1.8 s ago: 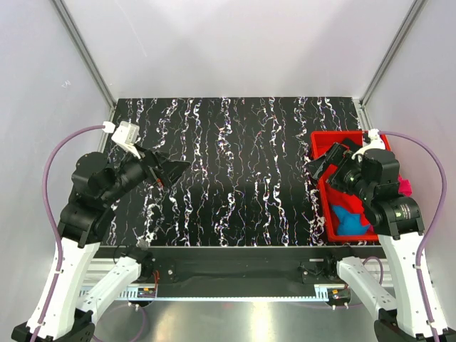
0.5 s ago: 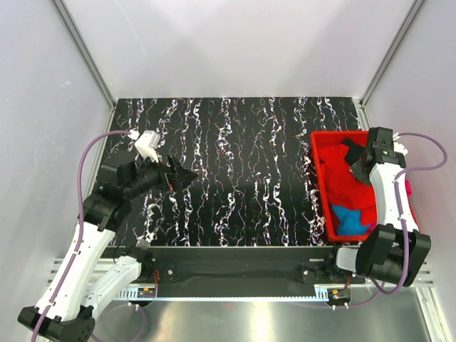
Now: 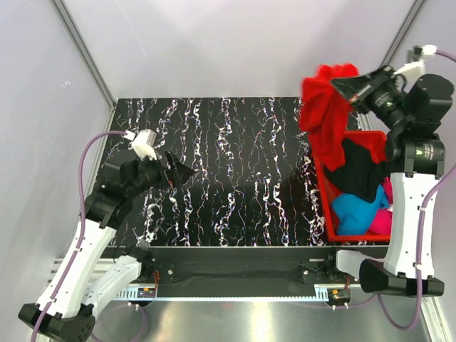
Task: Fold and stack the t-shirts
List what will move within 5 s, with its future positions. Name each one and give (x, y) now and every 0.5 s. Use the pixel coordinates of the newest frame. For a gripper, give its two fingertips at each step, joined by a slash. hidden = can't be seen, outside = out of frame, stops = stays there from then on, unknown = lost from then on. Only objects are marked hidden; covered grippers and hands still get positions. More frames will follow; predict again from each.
red t-shirt: (326, 114) (239, 185) (246, 187) (247, 187) (247, 187) (246, 175) (247, 168) (248, 170) (248, 170) (238, 155) (233, 152)
left gripper: (195, 172)/(175, 159) (175, 168)/(163, 155) (189, 169)/(177, 153) (199, 193)/(190, 178) (193, 194)/(192, 191) (187, 172)/(184, 164) (188, 166)/(185, 155) (196, 177)/(199, 170) (196, 173)/(198, 169) (168, 132)/(169, 129) (142, 124)/(142, 121)
right gripper: (331, 81)/(332, 83) (258, 187)/(263, 191) (259, 155)/(271, 161) (252, 158)/(262, 167) (254, 158)/(259, 163) (272, 152)/(277, 158) (284, 157)/(289, 163) (284, 172)/(288, 177) (283, 173)/(286, 176) (290, 128)/(292, 131) (309, 118)/(310, 121)

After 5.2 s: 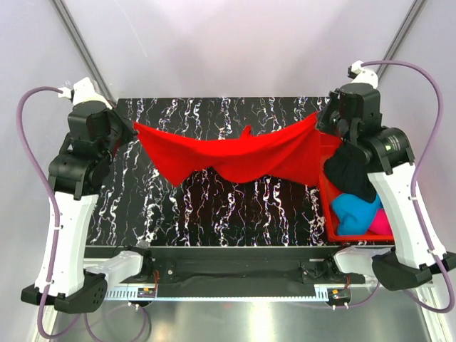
red t-shirt: (234, 154) (232, 169) (233, 171) (234, 173) (234, 175) (234, 175) (234, 175) (234, 175) (237, 174) (244, 173) (243, 174)
left gripper: (136, 130)/(135, 126) (139, 143)/(139, 139) (149, 163)/(148, 159) (158, 183)/(157, 180) (163, 193)/(163, 191) (164, 193)/(163, 190) (164, 192)/(163, 190) (164, 191)/(164, 188) (171, 190)/(170, 187) (181, 192)/(183, 188) (173, 194)/(186, 187)
right gripper: (316, 123)/(317, 127) (303, 135)/(305, 139) (297, 153)/(302, 158) (291, 172)/(298, 177) (289, 183)/(297, 189) (291, 183)/(298, 194) (293, 185)/(299, 198) (296, 192)/(299, 197) (307, 181)/(310, 184) (313, 169)/(317, 173) (309, 167)/(316, 175)

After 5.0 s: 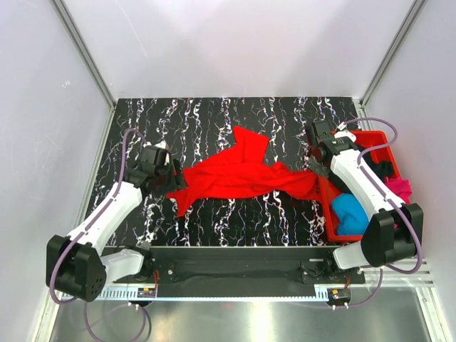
red t-shirt: (243, 174) (243, 174) (243, 174) (243, 174) (243, 174) (234, 175) (222, 176) (215, 158) (210, 127) (205, 96) (221, 134)
left gripper: (173, 192)/(187, 186) (173, 209)/(182, 203) (175, 217)/(182, 210) (177, 213)/(179, 209) (173, 207)/(175, 204) (118, 175)/(120, 172) (48, 135)/(50, 132) (35, 110)/(36, 107) (67, 97)/(68, 94) (99, 83)/(99, 80) (131, 131)/(131, 128)
right gripper: (309, 167)/(316, 175) (306, 164)/(314, 175) (305, 165)/(313, 176) (304, 165)/(313, 176) (304, 165)/(313, 176) (334, 144)/(340, 152) (372, 117)/(375, 122) (374, 102)/(375, 105) (346, 96)/(347, 98) (319, 89)/(320, 92) (309, 139)/(311, 142)

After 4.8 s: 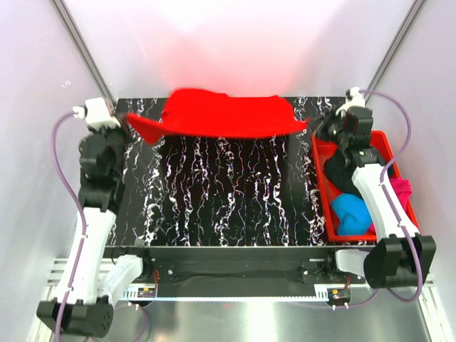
red t-shirt: (220, 117) (222, 168) (222, 180) (219, 128) (190, 125) (205, 187) (213, 166) (210, 124) (184, 134) (197, 219) (215, 194)
left gripper: (127, 118)/(128, 115) (138, 158)/(139, 154) (146, 172)/(147, 168) (123, 83)/(124, 80) (30, 103)/(32, 100) (24, 101)/(26, 98) (71, 66)/(73, 64) (98, 50)/(99, 47) outside outside outside
right gripper: (309, 123)/(311, 126) (310, 171)/(312, 174) (311, 184)/(312, 187) (317, 77)/(319, 80) (355, 78)/(356, 81) (361, 88)/(361, 91) (337, 65)/(338, 68) (320, 55)/(321, 58) (346, 101)/(348, 104) (367, 143)/(367, 146) (324, 118)/(325, 121)

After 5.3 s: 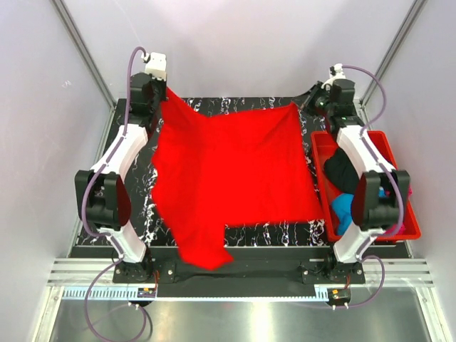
red t-shirt: (227, 173) (227, 147) (228, 152) (230, 149) (230, 152) (230, 155) (231, 155) (231, 155) (229, 155) (223, 157) (217, 159)
left gripper: (166, 89)/(167, 87) (170, 89)/(171, 87) (171, 108)/(172, 106) (169, 106)/(170, 104) (171, 114)/(173, 112) (176, 140)/(181, 128) (173, 154)/(177, 136) (168, 156)/(170, 144) (166, 159)/(170, 155) (157, 161)/(160, 157) (153, 156)/(156, 153)
right gripper: (293, 99)/(294, 102) (289, 98)/(290, 101) (305, 91)/(307, 93) (306, 79)/(308, 81) (305, 92)/(307, 95) (305, 109)/(310, 115) (299, 115)/(308, 122) (290, 130)/(301, 136) (288, 155)/(299, 159) (288, 168)/(299, 173) (283, 168)/(295, 173)

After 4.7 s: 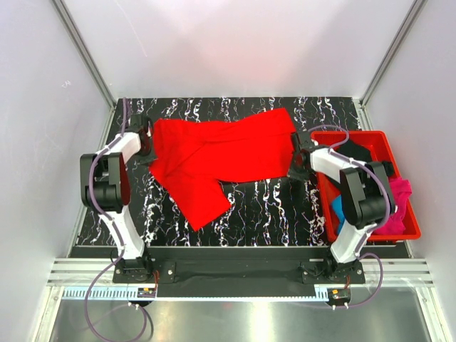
left gripper: (152, 162)/(155, 159) (153, 152)/(157, 149) (156, 145)/(161, 142) (160, 140)/(164, 137) (156, 130)/(165, 123) (160, 132)/(171, 125) (160, 129)/(169, 125) (154, 130)/(161, 125) (159, 145)/(171, 143) (155, 162)/(170, 161) (155, 177)/(172, 177)
right gripper: (288, 175)/(299, 180) (281, 163)/(292, 168) (276, 161)/(288, 166) (283, 178)/(294, 185) (282, 119)/(292, 127) (289, 118)/(298, 124) (291, 120)/(299, 126) (299, 123)/(306, 129) (296, 129)/(303, 136) (294, 134)/(301, 142) (294, 136)/(301, 143)

